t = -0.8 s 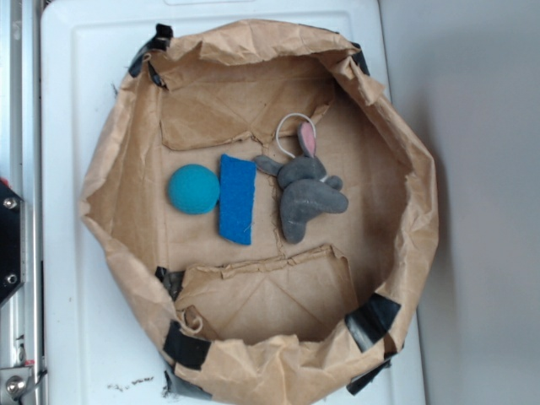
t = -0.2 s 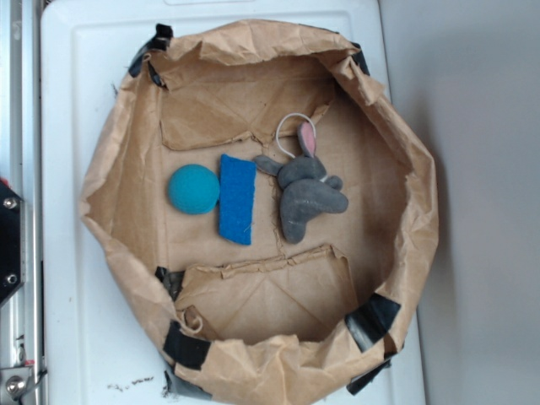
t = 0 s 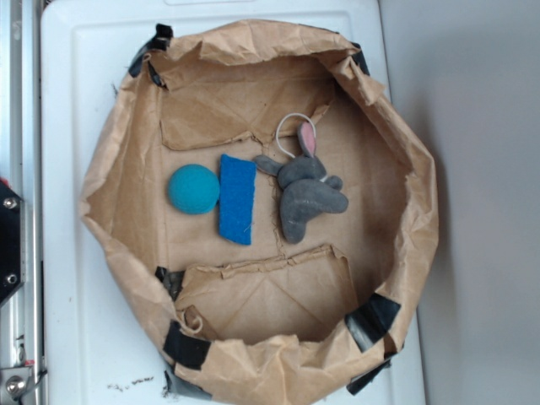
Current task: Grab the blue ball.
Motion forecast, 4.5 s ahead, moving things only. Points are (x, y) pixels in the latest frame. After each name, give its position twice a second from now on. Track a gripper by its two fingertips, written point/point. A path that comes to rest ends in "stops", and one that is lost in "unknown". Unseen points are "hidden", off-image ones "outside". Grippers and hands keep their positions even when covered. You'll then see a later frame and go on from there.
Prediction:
robot's right gripper: outside (122, 162)/(121, 289) (249, 164)/(224, 274) (249, 162)/(225, 271) (230, 171)/(211, 264) (240, 176)/(218, 255) (215, 145)/(196, 220) (185, 168)/(165, 236) (188, 189)/(177, 230) (199, 202)/(189, 240)

